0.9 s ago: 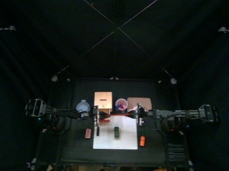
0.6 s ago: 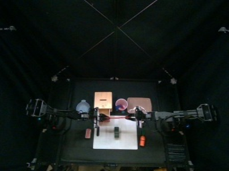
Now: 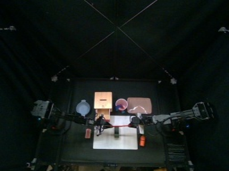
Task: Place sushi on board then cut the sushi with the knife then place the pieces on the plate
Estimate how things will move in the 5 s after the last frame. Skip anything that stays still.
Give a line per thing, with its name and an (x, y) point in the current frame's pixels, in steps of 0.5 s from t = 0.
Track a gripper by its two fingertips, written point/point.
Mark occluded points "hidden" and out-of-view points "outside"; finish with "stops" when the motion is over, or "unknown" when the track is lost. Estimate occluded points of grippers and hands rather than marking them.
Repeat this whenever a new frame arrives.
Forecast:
red knife: (120, 126) (120, 128) (120, 128) (119, 129) (119, 129) (118, 130) (118, 131) (117, 132) (118, 131) (119, 135) (119, 136)
dark green sushi end piece: (117, 136) (117, 136) (117, 136) (117, 136) (117, 136) (117, 136) (117, 137) (117, 139) stops
dark green sushi piece: (117, 132) (117, 132) (117, 132) (117, 132) (117, 132) (117, 132) (117, 133) (116, 135) stops
left gripper: (113, 127)/(113, 126) (113, 129)/(113, 127) (113, 129)/(113, 128) (113, 129)/(113, 128) (113, 130)/(113, 128) (113, 130)/(114, 129) (114, 131)/(114, 130) (114, 132)/(115, 130) (114, 132)/(114, 130) (113, 136)/(113, 134) (113, 137)/(114, 136)
right gripper: (128, 125)/(128, 126) (128, 127)/(128, 129) (128, 127)/(128, 129) (127, 128)/(127, 129) (126, 128)/(126, 129) (125, 129)/(125, 130) (124, 130)/(125, 131) (124, 131)/(124, 132) (125, 130)/(125, 132) (127, 133)/(127, 134) (126, 135)/(126, 136)

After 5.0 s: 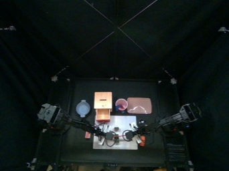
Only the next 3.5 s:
red knife: (119, 136) (118, 136) (118, 135) (120, 138) (119, 139) (119, 139) (120, 138) (124, 136)
right gripper: (126, 135)/(126, 136) (124, 135)/(125, 137) (124, 134)/(125, 135) (127, 136)/(127, 137) (126, 137)/(126, 139) (125, 138)/(125, 140) (127, 136)/(127, 137) (131, 132)/(132, 134)

